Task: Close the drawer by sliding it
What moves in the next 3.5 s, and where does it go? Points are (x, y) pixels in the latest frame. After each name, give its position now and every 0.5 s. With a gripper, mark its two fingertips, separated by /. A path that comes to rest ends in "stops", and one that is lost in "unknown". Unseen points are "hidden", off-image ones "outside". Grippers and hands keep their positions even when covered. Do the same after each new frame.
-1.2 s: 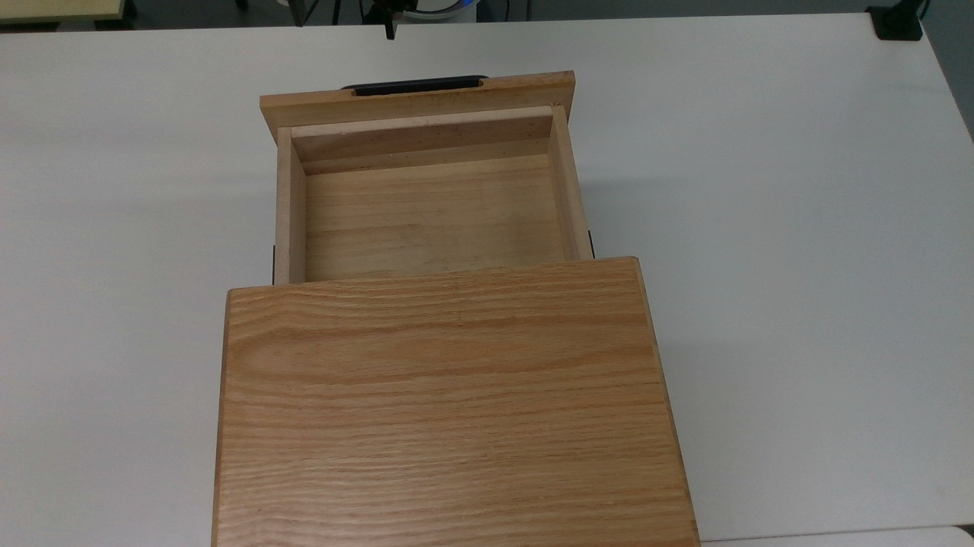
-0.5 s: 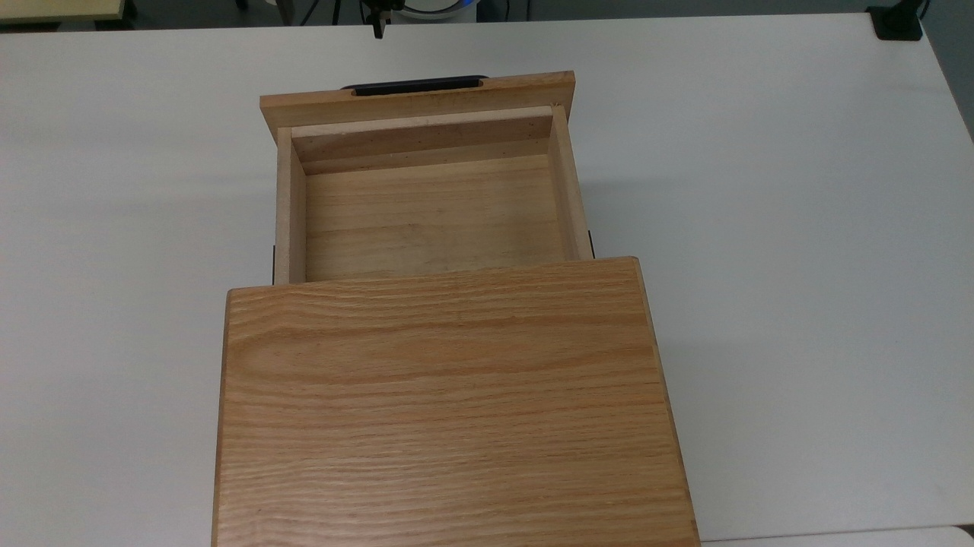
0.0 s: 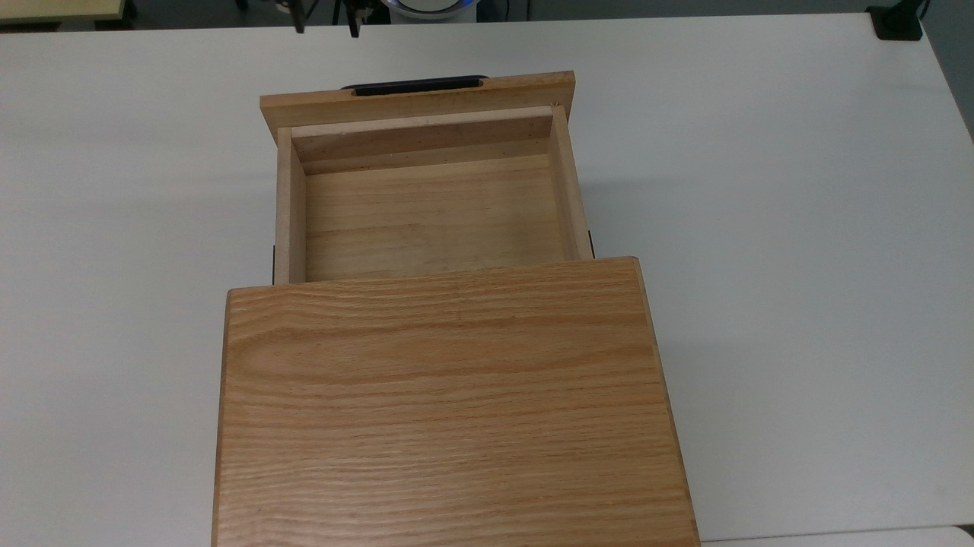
wooden drawer with black handle: (429, 198) (429, 198) (431, 224) (437, 295) (442, 357) (446, 397) stops
black robot gripper: (300, 32)/(355, 36) (374, 63)/(386, 63) (420, 121)/(428, 121) (433, 194)/(440, 194) (440, 252)/(448, 252) (432, 258)/(443, 258) (375, 145)/(411, 149) (314, 50)/(396, 59)

